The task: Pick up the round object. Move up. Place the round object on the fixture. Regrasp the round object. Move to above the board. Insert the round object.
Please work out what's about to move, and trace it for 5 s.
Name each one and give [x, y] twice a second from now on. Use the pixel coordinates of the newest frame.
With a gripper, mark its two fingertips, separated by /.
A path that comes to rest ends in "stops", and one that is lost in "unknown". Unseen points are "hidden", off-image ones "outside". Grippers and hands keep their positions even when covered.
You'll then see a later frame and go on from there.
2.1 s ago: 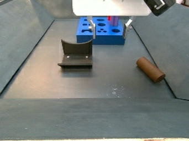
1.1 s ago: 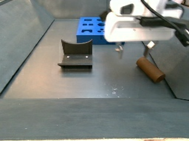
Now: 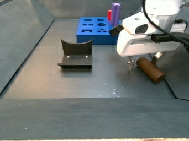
brown cylinder: [151, 70] [149, 71] [149, 70] [150, 69] [152, 64] [154, 57] [157, 52] [162, 42] [167, 32] [166, 24] [147, 32]
gripper: [132, 69]/[151, 66] [138, 69]/[147, 68] [139, 69]/[148, 67] [139, 67]/[148, 66] [140, 63]/[149, 61] [143, 56]/[152, 54] [144, 50]/[154, 48] [147, 41]/[157, 40] [151, 30]/[162, 29] [150, 25]/[161, 24] [134, 33]/[146, 33]

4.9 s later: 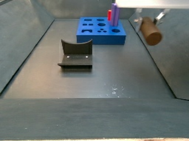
brown cylinder: [151, 31] [135, 37] [120, 37] [107, 26] [98, 18] [90, 16] [82, 16] [78, 24] [77, 39] [77, 49] [76, 49]
gripper: [137, 32]/[149, 32] [125, 37]/[136, 37] [112, 38]/[122, 38] [98, 23]/[109, 24] [90, 15]/[101, 16] [82, 13]/[93, 14] [75, 12]/[86, 13] [71, 20]/[82, 20] [72, 36]/[82, 36] [72, 46]/[81, 46] [65, 44]/[86, 44]

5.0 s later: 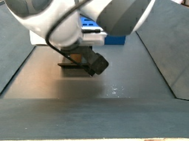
gripper: [65, 44]/[86, 44] [62, 31]/[85, 31] [60, 14]/[85, 14] [62, 3]/[86, 2] [62, 4]/[86, 2] [62, 5]/[86, 3] [62, 6]/[87, 3] [62, 7]/[87, 3] [62, 6]/[87, 4] [61, 5]/[87, 4] [61, 4]/[88, 3]

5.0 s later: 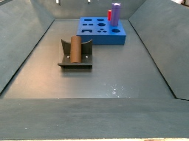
brown cylinder: [76, 49] [76, 49] [76, 49] [76, 49] [76, 49] [77, 49] [80, 43] [85, 27] [89, 11] [92, 1] hidden
gripper: [61, 4]/[88, 3] [61, 3]/[88, 3] [62, 7]/[89, 5] [66, 28]/[90, 25] [67, 42]/[89, 40] [72, 49]/[85, 48] [77, 41]/[86, 40] [80, 25]/[91, 24] [84, 7]/[96, 6] outside outside

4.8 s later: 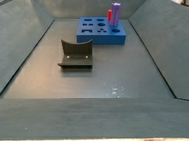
brown cylinder: hidden hidden hidden hidden hidden hidden hidden [97, 1] [98, 5] [100, 9] [102, 13]
gripper: outside outside outside outside outside outside outside outside [95, 0]/[101, 1] [97, 6]/[103, 7] [100, 12]/[106, 13]

